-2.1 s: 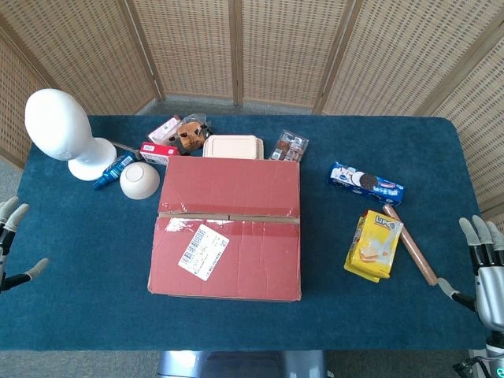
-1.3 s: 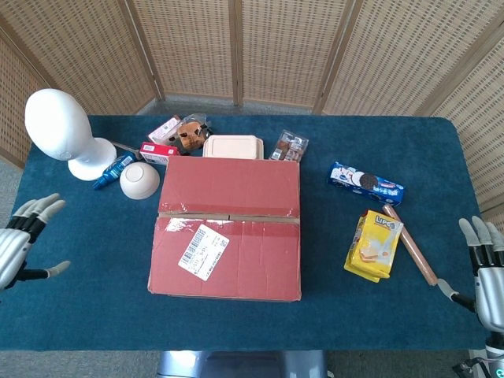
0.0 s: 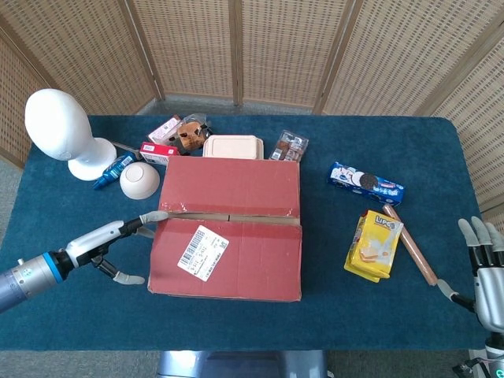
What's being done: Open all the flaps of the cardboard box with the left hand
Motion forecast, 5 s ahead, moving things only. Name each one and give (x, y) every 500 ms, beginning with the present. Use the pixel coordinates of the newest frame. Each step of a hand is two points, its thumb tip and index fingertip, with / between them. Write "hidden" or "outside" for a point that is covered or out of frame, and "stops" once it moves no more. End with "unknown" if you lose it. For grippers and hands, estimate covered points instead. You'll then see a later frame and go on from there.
red cardboard box: (227, 229) (227, 230) (227, 231) (226, 246) (226, 257) stops
left robot hand: (144, 280)/(168, 215) (131, 283)/(161, 212) (126, 303)/(166, 230) (132, 324)/(180, 254) (131, 337)/(185, 270) (140, 332)/(188, 270) (156, 297)/(185, 233) (160, 236)/(175, 184) (167, 222)/(181, 176) (175, 218)/(191, 173) (181, 201)/(198, 157)

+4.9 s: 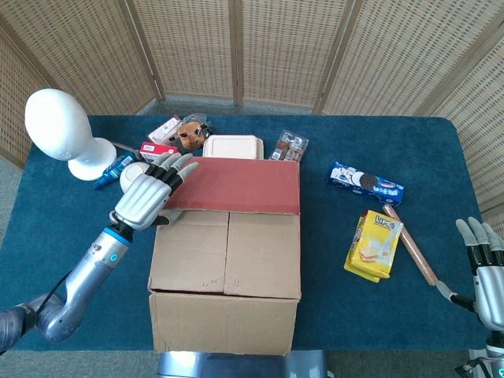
red cardboard box: (226, 257) (227, 256) (227, 239) (228, 230) stops
left robot hand: (182, 209)/(198, 164) (180, 167)/(198, 129) (192, 132)/(209, 92) (198, 124)/(214, 84) (185, 115)/(199, 75) (187, 162)/(215, 116) (204, 197)/(235, 155) (222, 206)/(252, 171) (236, 203)/(267, 173) (250, 196)/(284, 163) (285, 188)/(316, 153)

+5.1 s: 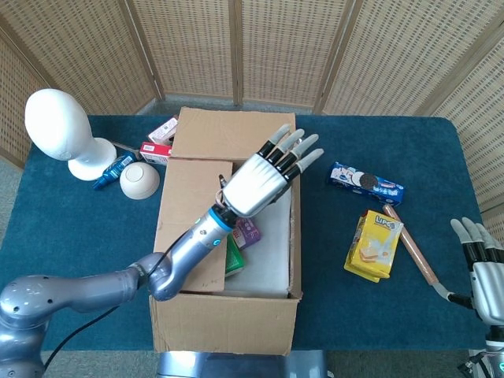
red cardboard box: (228, 233) (232, 232) (238, 232) (251, 232) (252, 233) (248, 233) stops
left robot hand: (293, 186)/(323, 151) (304, 195)/(335, 154) (314, 193)/(347, 146) (322, 197)/(355, 151) (313, 203)/(349, 157) (273, 202)/(304, 163) (243, 215)/(258, 177) (245, 232)/(249, 192) (255, 245)/(255, 207) (259, 252)/(256, 217) (256, 254)/(253, 214)
right robot hand: (434, 283)/(453, 220) (433, 283)/(450, 220) (434, 283)/(451, 220) (434, 283)/(453, 220) (433, 283)/(452, 220) (431, 284)/(448, 221) (426, 286)/(442, 222) stops

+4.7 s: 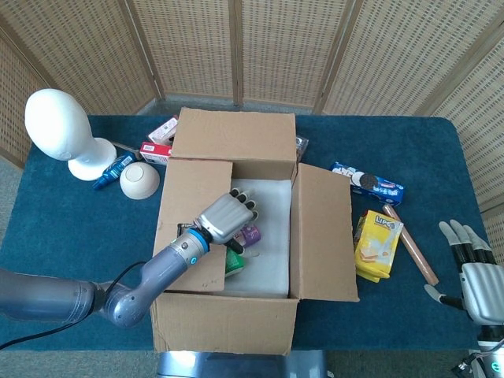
left robot hand: (258, 254)/(255, 219) (255, 254)/(251, 210) (251, 250)/(245, 204) (255, 242)/(255, 187) (257, 240)/(258, 185) (252, 241)/(250, 191) (247, 236)/(243, 184) (236, 230)/(231, 174) (225, 226)/(219, 166) (223, 229)/(223, 162) (247, 235)/(251, 171)
right robot hand: (425, 285)/(441, 222) (425, 286)/(440, 223) (424, 286)/(440, 224) (425, 286)/(440, 223) (426, 285)/(443, 222) (426, 285)/(442, 222) (425, 285)/(441, 222) (423, 287)/(438, 224) stops

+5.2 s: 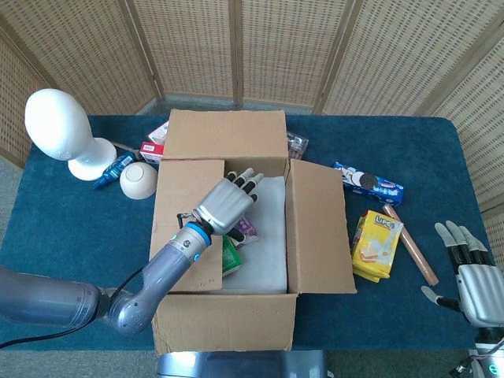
red cardboard box: (242, 231) (242, 231) (242, 231) (241, 231) (240, 232) (240, 232) (238, 232) (227, 231) (221, 231) stops
left robot hand: (257, 238)/(263, 175) (257, 240)/(262, 179) (255, 242)/(254, 200) (253, 240)/(250, 203) (249, 233)/(245, 195) (237, 225)/(230, 184) (210, 217)/(200, 175) (175, 217)/(161, 181) (141, 224)/(122, 199) (126, 231)/(116, 185) (79, 242)/(80, 186)

